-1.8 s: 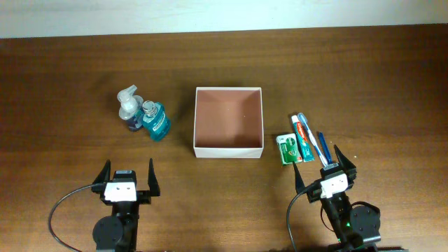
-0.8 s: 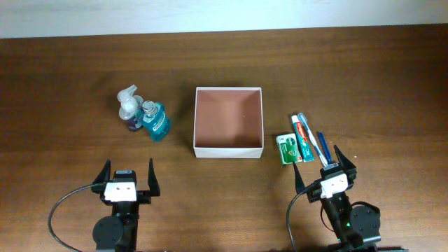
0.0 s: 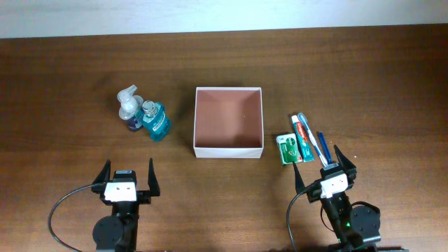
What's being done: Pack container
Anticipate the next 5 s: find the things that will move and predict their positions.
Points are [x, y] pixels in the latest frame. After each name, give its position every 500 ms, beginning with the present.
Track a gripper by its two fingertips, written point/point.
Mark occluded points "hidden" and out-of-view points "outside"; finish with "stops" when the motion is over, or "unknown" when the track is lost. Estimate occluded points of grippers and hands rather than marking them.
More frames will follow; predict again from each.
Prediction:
robot's right gripper: [295, 163]/[330, 149] [295, 163]/[330, 149] [295, 163]/[330, 149] [295, 163]/[330, 149] [294, 163]/[330, 148] [296, 130]/[332, 113] [283, 129]/[314, 120] [291, 128]/[322, 128] [291, 144]/[318, 143] [287, 150]/[311, 150] [279, 146]/[302, 146]

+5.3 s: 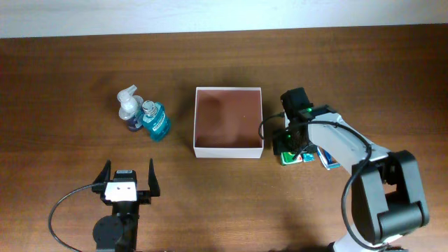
green soap bar pack: [288, 149] [286, 146] [272, 135] [258, 125] [242, 125] [232, 138] stops
robot's right gripper: [277, 149]/[300, 148] [283, 151]/[293, 150] [288, 132]/[299, 131] [245, 127]/[255, 123] [237, 129]/[245, 123] [230, 140]/[245, 125] [246, 117]/[269, 104] [291, 127]/[314, 123] [286, 133]/[305, 130] [287, 137]/[300, 135] [300, 142]/[300, 142]

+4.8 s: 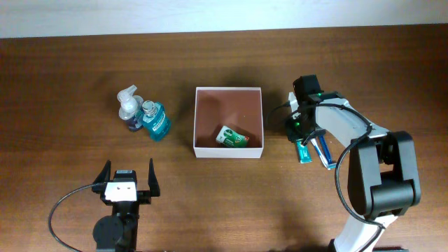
teal toothpaste tube: [301, 140] [293, 133] [247, 119] [231, 125] [216, 131] stops
blue and white toothbrush: [314, 141] [314, 141] [314, 141] [314, 141] [314, 141] [314, 141] [312, 142] [310, 144] [308, 148] [289, 116] [248, 114]
robot's right gripper: [296, 136]/[299, 136] [297, 123]/[297, 123] [235, 117]/[235, 117] [224, 130]/[237, 115] [278, 110]/[298, 103] [296, 140]/[316, 139] [293, 134]/[311, 132] [300, 133]/[308, 132] [305, 139]/[305, 139] [289, 99]/[289, 98] [231, 113]/[231, 113]

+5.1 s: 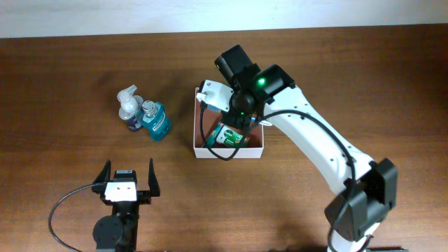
blue and white toothbrush: [239, 115] [234, 120] [231, 125] [228, 130] [226, 133] [224, 130] [218, 128] [218, 128] [218, 128] [214, 127] [213, 127]
blue disposable razor: hidden hidden hidden hidden [326, 150] [326, 150] [326, 150] [324, 143] [269, 107] [250, 126] [254, 131]
robot's right gripper: [229, 114]/[229, 114] [224, 120]/[224, 120] [219, 139]/[226, 108] [227, 136]/[244, 111] [312, 119]/[342, 118] [309, 148]/[332, 148] [321, 150]/[325, 150] [321, 142]/[321, 142] [263, 106]/[263, 106] [232, 122]/[234, 114] [285, 103]/[313, 92]

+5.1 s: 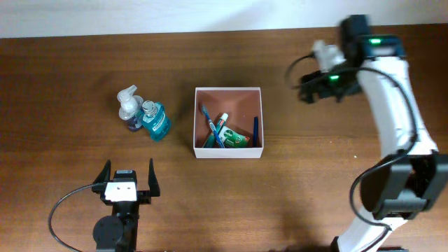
teal mouthwash bottle: [155, 120] [155, 120] [155, 120] [155, 120] [155, 120] [155, 120] [156, 121] [167, 117] [203, 89] [234, 98] [244, 106]
robot's left gripper: [112, 161]/[150, 160] [111, 159]/[150, 158] [118, 123]/[158, 131] [148, 104]/[180, 112] [135, 106]/[168, 111] [144, 110]/[162, 112] [151, 112]/[168, 114] [156, 113]/[167, 114] [191, 73]/[204, 75] [235, 87]/[248, 89] [239, 93]/[251, 95]
robot's right gripper: [304, 97]/[335, 92] [372, 104]/[402, 121] stops

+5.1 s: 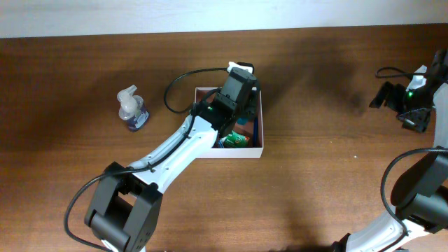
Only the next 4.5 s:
teal mouthwash bottle: [245, 107] [255, 104] [256, 104] hidden [252, 102] [249, 102] [242, 103] [237, 106] stops
robot's left gripper: [239, 93]/[251, 95] [239, 88]/[261, 92] [242, 88]/[259, 91] [253, 88]/[279, 102] [251, 88]/[275, 101] [259, 91]/[267, 95] [255, 95]/[259, 97] [248, 86]/[268, 96] [251, 81]/[271, 95] [255, 84]/[273, 99]

